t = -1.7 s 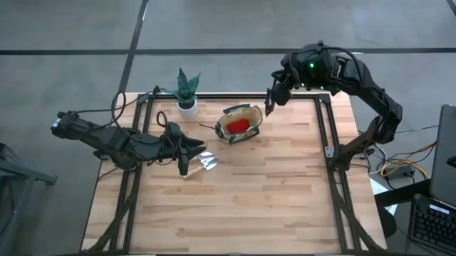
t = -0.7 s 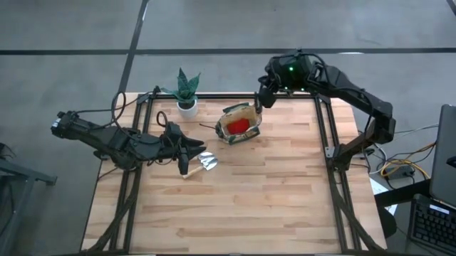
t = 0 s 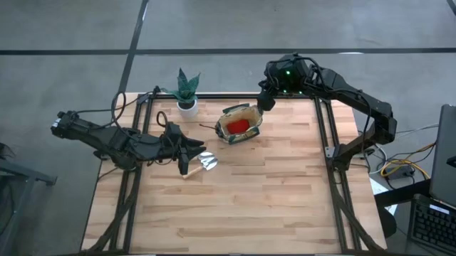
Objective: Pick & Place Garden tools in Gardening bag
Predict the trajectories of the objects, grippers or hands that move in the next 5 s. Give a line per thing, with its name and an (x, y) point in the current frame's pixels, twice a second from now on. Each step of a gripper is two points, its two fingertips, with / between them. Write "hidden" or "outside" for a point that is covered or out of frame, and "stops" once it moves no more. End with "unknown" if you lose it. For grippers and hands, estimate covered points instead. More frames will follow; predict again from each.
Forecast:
robot's left gripper: (204, 143)/(206, 147) (204, 142)/(206, 147) (204, 142)/(206, 147) (204, 142)/(206, 147) (203, 142)/(206, 147) (203, 142)/(205, 147) (203, 142)/(205, 147) (200, 145)/(202, 150) (196, 165)/(199, 169) (187, 170)/(190, 174) (189, 172)/(193, 175)
robot's right gripper: (259, 84)/(259, 84) (262, 88)/(262, 88) (258, 93)/(258, 92) (251, 100)/(251, 100) (255, 100)/(255, 100) (253, 107)/(253, 107) (250, 109)/(251, 107) (245, 106)/(249, 101) (241, 118)/(245, 112) (241, 122)/(244, 116) (241, 123)/(244, 118)

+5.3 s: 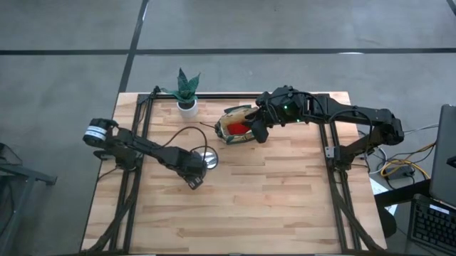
narrow wooden-handled trowel: (201, 169) (213, 172) (216, 160) (214, 154) (215, 156) (215, 156) (215, 156) (218, 153) (234, 148) (245, 142) (251, 137)
robot's left gripper: (189, 172)/(192, 176) (197, 177)/(199, 179) (213, 175)/(213, 177) (208, 172)/(206, 173) (209, 174)/(207, 176) (209, 174)/(207, 176) (209, 175)/(207, 176) (212, 172)/(209, 174) (216, 162)/(213, 167) (215, 157)/(212, 163) (215, 157)/(212, 162)
robot's right gripper: (242, 123)/(244, 118) (242, 124)/(244, 119) (243, 134)/(242, 128) (231, 138)/(228, 130) (230, 139)/(227, 130) (226, 145)/(224, 139) (223, 145)/(221, 141) (224, 143)/(224, 143) (235, 139)/(235, 139) (249, 138)/(249, 138) (255, 132)/(255, 131)

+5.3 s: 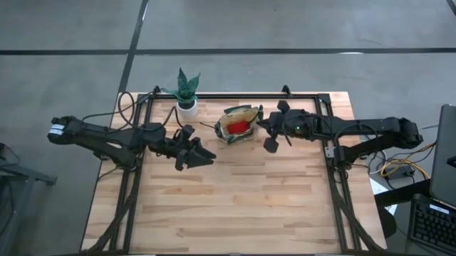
wide wooden-handled trowel: hidden hidden hidden (196, 159) (196, 159) (196, 159) (200, 160) (210, 161) (212, 150) stops
robot's left gripper: (215, 156)/(213, 161) (216, 154)/(213, 159) (216, 155)/(214, 159) (213, 159)/(213, 164) (190, 151)/(197, 158) (183, 157)/(189, 165) (183, 158)/(187, 164) (197, 167)/(198, 169) (210, 167)/(208, 168) (205, 161)/(202, 162) (202, 169)/(199, 170)
robot's right gripper: (256, 123)/(256, 123) (253, 120)/(253, 120) (251, 129)/(251, 129) (253, 133)/(254, 130) (255, 126)/(259, 117) (257, 111)/(261, 103) (257, 111)/(260, 104) (256, 114)/(259, 107) (254, 123)/(256, 116) (241, 127)/(239, 120) (221, 134)/(218, 124)

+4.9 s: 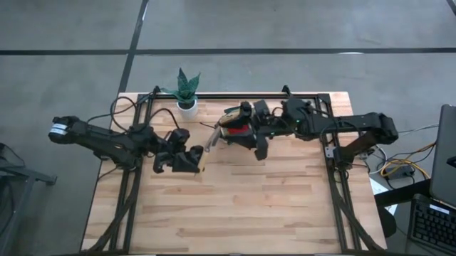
wide wooden-handled trowel: (209, 149) (209, 151) (210, 151) (226, 142) (234, 138) (234, 138) (234, 139) (232, 139) (232, 139) (235, 139) (237, 139)
robot's left gripper: (202, 168)/(199, 169) (202, 170)/(199, 171) (203, 170)/(199, 171) (212, 169)/(211, 172) (210, 158)/(210, 160) (208, 154)/(208, 156) (208, 153)/(208, 155) (208, 153)/(208, 156) (208, 153)/(208, 156) (206, 154)/(207, 157) (203, 151)/(203, 152)
robot's right gripper: (226, 135)/(223, 125) (214, 138)/(211, 129) (215, 139)/(215, 138) (233, 133)/(233, 133) (239, 132)/(239, 132) (238, 129)/(238, 129) (235, 133)/(235, 133) (232, 137)/(232, 137) (233, 135)/(234, 131) (236, 134)/(240, 125) (243, 137)/(243, 137)

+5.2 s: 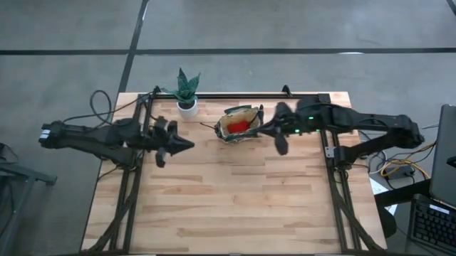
robot's left gripper: (194, 145)/(194, 145) (184, 146)/(184, 147) (185, 156)/(185, 157) (182, 157)/(181, 158) (175, 154)/(175, 154) (176, 153)/(176, 154) (179, 157)/(179, 157) stops
robot's right gripper: (254, 132)/(254, 132) (275, 132)/(275, 132) (283, 139)/(283, 139) (290, 146)/(290, 146) (294, 148)/(294, 148) (289, 153)/(289, 153) stops

